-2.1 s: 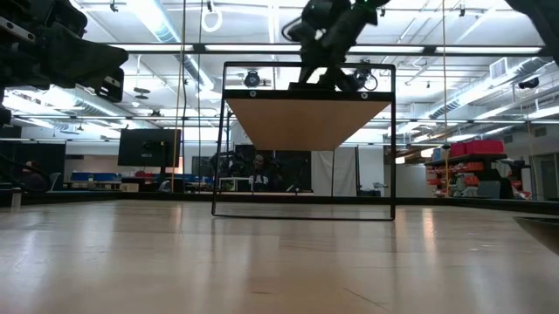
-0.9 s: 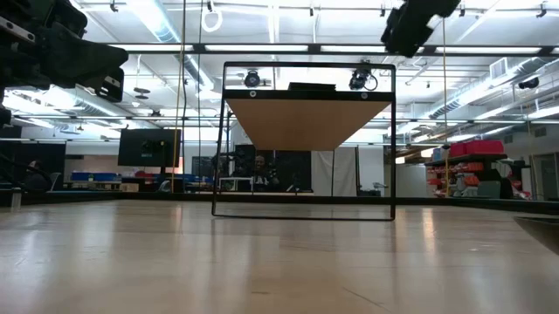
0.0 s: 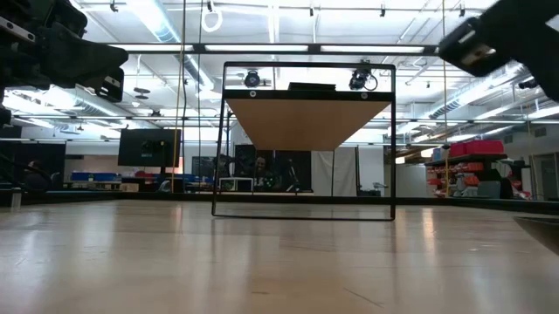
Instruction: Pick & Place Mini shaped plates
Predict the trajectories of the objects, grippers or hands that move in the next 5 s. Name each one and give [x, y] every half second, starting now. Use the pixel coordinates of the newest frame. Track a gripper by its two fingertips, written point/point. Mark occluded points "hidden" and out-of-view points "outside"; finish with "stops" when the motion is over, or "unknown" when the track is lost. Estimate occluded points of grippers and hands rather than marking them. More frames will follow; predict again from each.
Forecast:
black-framed wooden shelf: [305, 138] [305, 138] [305, 138] [305, 138] [305, 138] [305, 138] [305, 138] [305, 138] [291, 138] [279, 137] [279, 137]
black square mini plate: [312, 87] [312, 87] [312, 87] [312, 87] [312, 87] [312, 87] [312, 87] [312, 87] [301, 86] [293, 85] [293, 85]
black square mini plate: hidden hidden hidden hidden hidden hidden hidden hidden [393, 67] [356, 3] [301, 26]
robot's right gripper: outside/[554, 97] outside outside outside outside outside outside [508, 48]/[508, 48] [410, 75]/[410, 75] [373, 10]/[373, 10] [317, 35]/[317, 35]

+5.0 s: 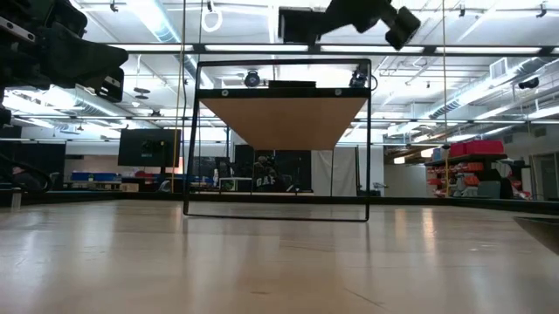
black square mini plate: [301, 26] [295, 54] [289, 74] [289, 80] stops
robot's right gripper: [317, 35]/[317, 35] [306, 69]/[306, 69] [303, 74]/[304, 75] [299, 59]/[312, 71] outside/[339, 26] outside/[390, 11] outside/[450, 8] outside/[535, 123] outside outside outside

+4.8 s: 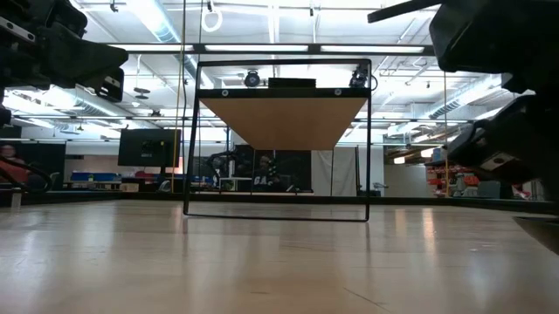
black curved mini plate: [547, 233] hidden hidden hidden [348, 10] [324, 24] [294, 59] [287, 64] [278, 62] [269, 60] [279, 59]
robot's right gripper: outside outside outside outside [355, 11]/[355, 11] [322, 29]/[322, 29] [297, 61]/[297, 61] [285, 62]/[285, 62] [281, 50]/[281, 50] [282, 67]/[282, 67] [296, 73]/[296, 73]

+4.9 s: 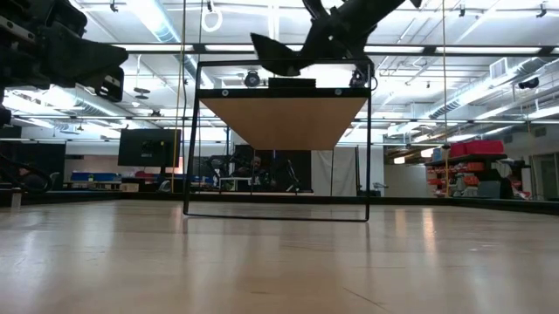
black curved mini plate: [278, 57] [285, 77] [279, 82] hidden hidden hidden hidden hidden hidden hidden hidden
robot's right gripper: [294, 70]/[294, 70] [304, 92]/[304, 92] [301, 90]/[303, 93] [294, 82]/[303, 94] [280, 57]/[289, 73] [282, 60]/[293, 78] [294, 46]/[298, 54] [348, 32]/[348, 32] [400, 43]/[400, 43] [419, 77]/[419, 77] [431, 101]/[431, 101]

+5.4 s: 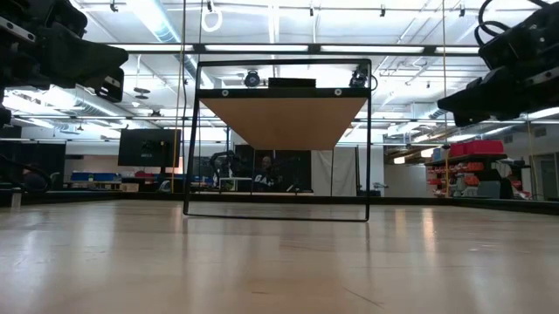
robot's right gripper: [439, 105]/[439, 105] [441, 81]/[441, 81] [445, 73]/[445, 73] stops

